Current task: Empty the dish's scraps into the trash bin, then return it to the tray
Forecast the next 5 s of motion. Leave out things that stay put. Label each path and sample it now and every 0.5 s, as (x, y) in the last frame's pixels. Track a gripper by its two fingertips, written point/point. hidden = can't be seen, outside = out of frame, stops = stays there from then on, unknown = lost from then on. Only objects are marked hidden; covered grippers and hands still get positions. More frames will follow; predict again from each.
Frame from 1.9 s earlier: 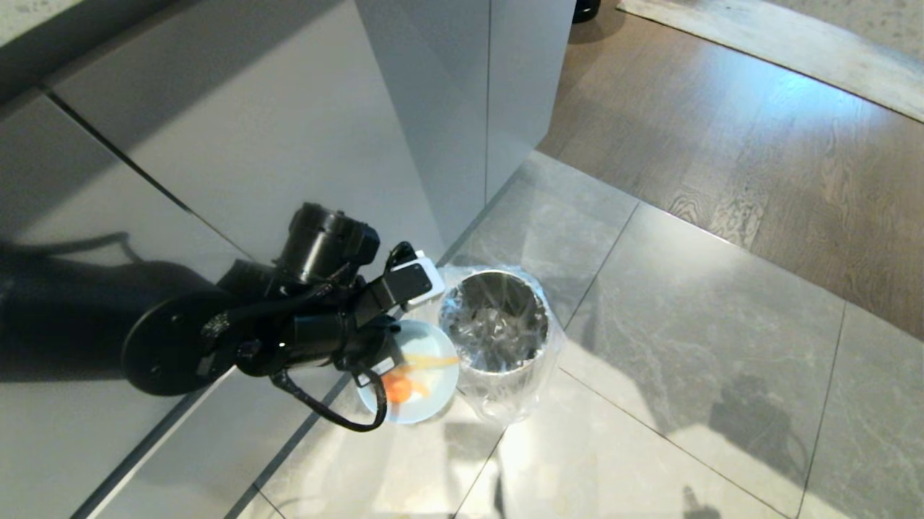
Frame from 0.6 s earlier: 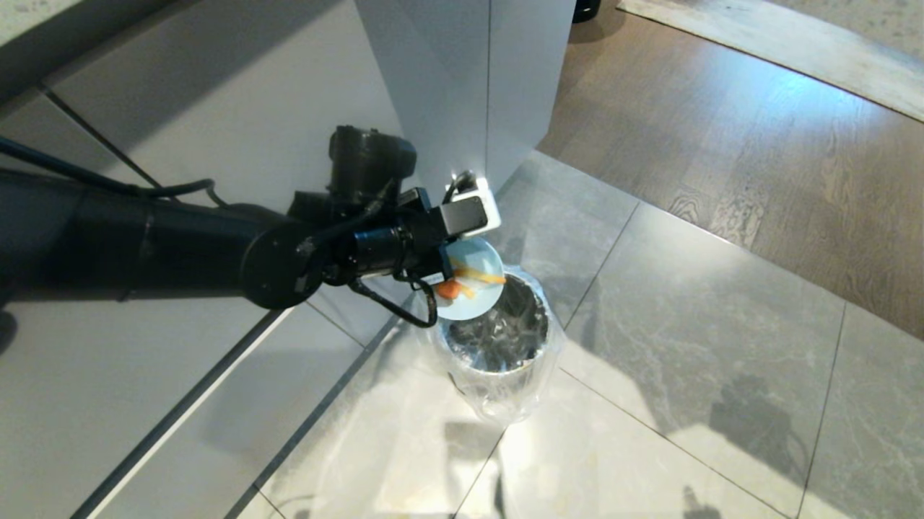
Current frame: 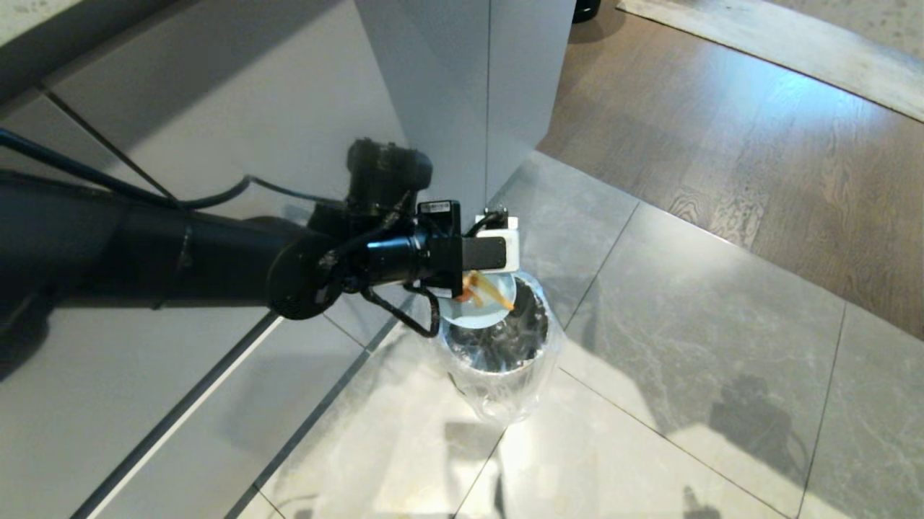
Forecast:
light blue bowl: (476, 290) (499, 266) (511, 247) (518, 230) (517, 215) (516, 206) (518, 200) (513, 176) (495, 158) (483, 144) (491, 123)
long yellow food strip: (497, 296) (522, 275) (517, 299) (499, 345) (492, 360) stops
orange food scraps: (466, 293) hidden hidden hidden hidden (528, 209) (526, 203) (517, 182) (492, 169) (480, 171) (482, 231)
robot's left gripper: (482, 247)/(482, 250) (506, 231)/(506, 234) (513, 213)/(514, 215) (511, 201)/(512, 203) (502, 179)/(504, 181) (495, 164)/(496, 166) (498, 176)/(500, 179) (490, 145)/(492, 147) (476, 130)/(478, 133) (468, 118)/(469, 121) (480, 94)/(482, 97)

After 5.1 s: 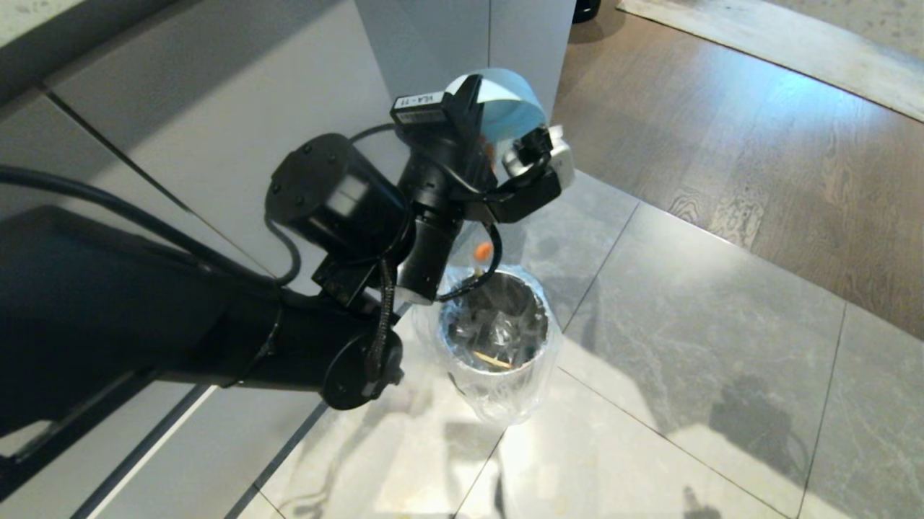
light blue bowl: (494, 117) (500, 114) (500, 107) (488, 101) (470, 98) (448, 96) (417, 103) (414, 140) (405, 148) (396, 157) (389, 151)
orange food scraps: (484, 251) (480, 336) stops
robot's left gripper: (484, 86)/(485, 90) (492, 84)/(493, 87) (490, 79)/(492, 82) (486, 61)/(487, 65) (476, 39)/(478, 43) (438, 65)/(440, 69) (401, 69)/(403, 72) (400, 106)/(402, 109) (396, 102)/(397, 105) (376, 125)/(378, 128) (369, 116)/(371, 119)

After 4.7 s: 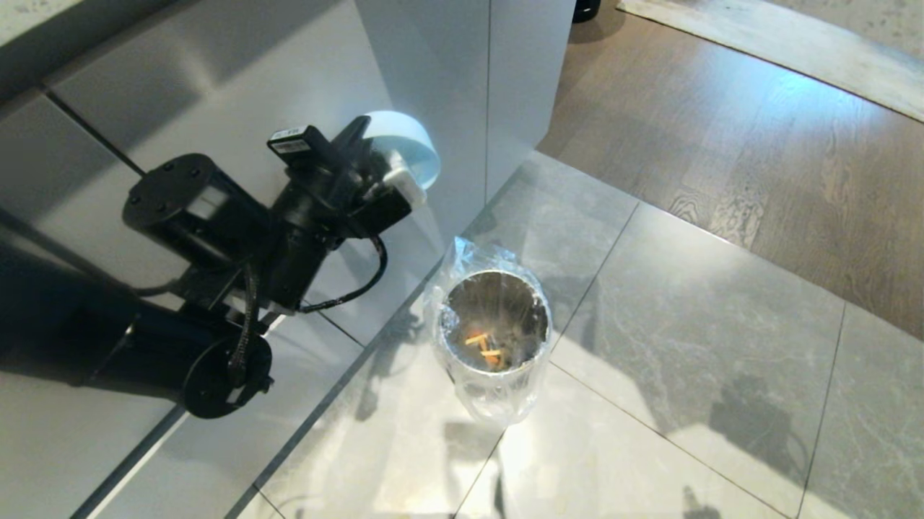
light blue bowl: (391, 156) (387, 147) (383, 147) (389, 160) (411, 187) (435, 200) (464, 224) (493, 238) (516, 208) (536, 183) (519, 222)
robot's left gripper: (372, 123)/(374, 126) (367, 116)/(370, 119) (358, 115)/(360, 118) (361, 128)/(363, 131) (393, 160)/(395, 163) (422, 168)/(424, 170) (471, 199)/(471, 202) (501, 218)/(501, 220) (520, 185)/(521, 187) (528, 155)/(529, 157) (534, 216)/(534, 218)

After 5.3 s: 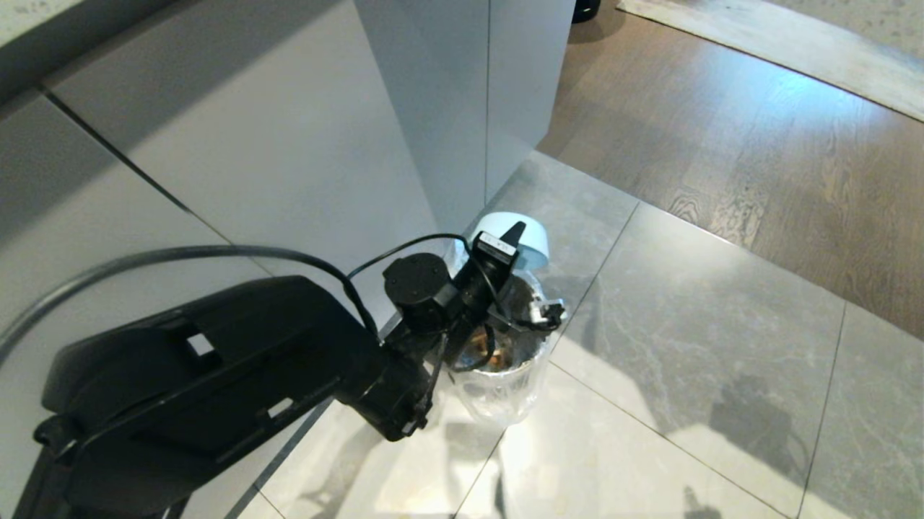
light blue bowl: (510, 244) (501, 142) (517, 68) (552, 65) (560, 151) (510, 267) (373, 398) (332, 419) (326, 463) (296, 445) (229, 478)
robot's left gripper: (526, 226)/(525, 227) (508, 99)/(508, 101) (527, 56)/(527, 60) outside (592, 19)/(592, 25) (549, 281)/(548, 283) (358, 355)/(359, 358) (319, 385)/(321, 388) (304, 422)/(306, 425) (266, 406)/(269, 408) (192, 442)/(196, 443)

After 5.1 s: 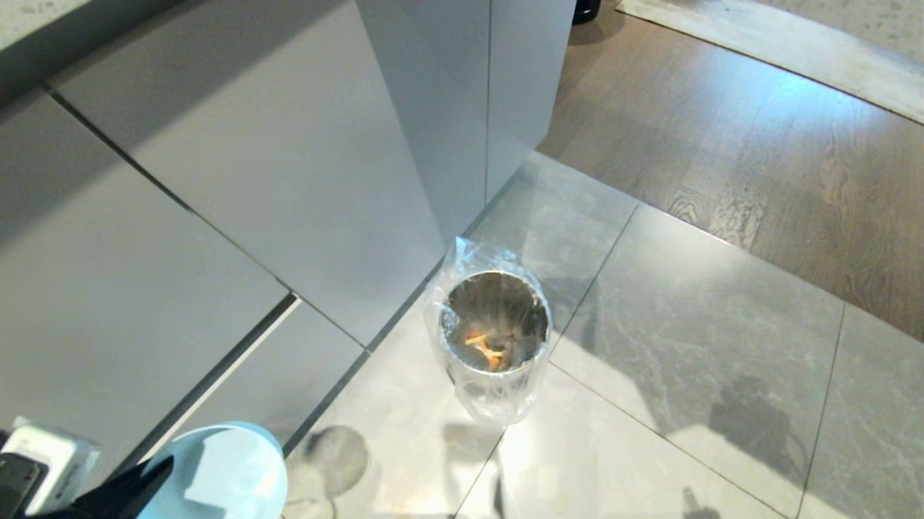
light blue bowl: (211, 490) (173, 517) (154, 518) (136, 518) (127, 518) stops
robot's left gripper: (168, 462)/(172, 463) outside outside outside stops

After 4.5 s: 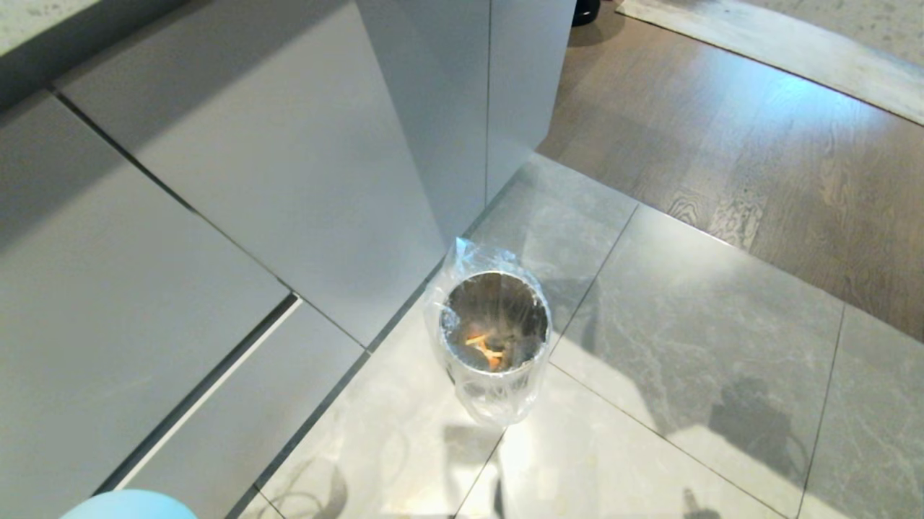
orange food scraps: (479, 340) (479, 356) (481, 376) (482, 395) hidden hidden hidden hidden hidden hidden hidden

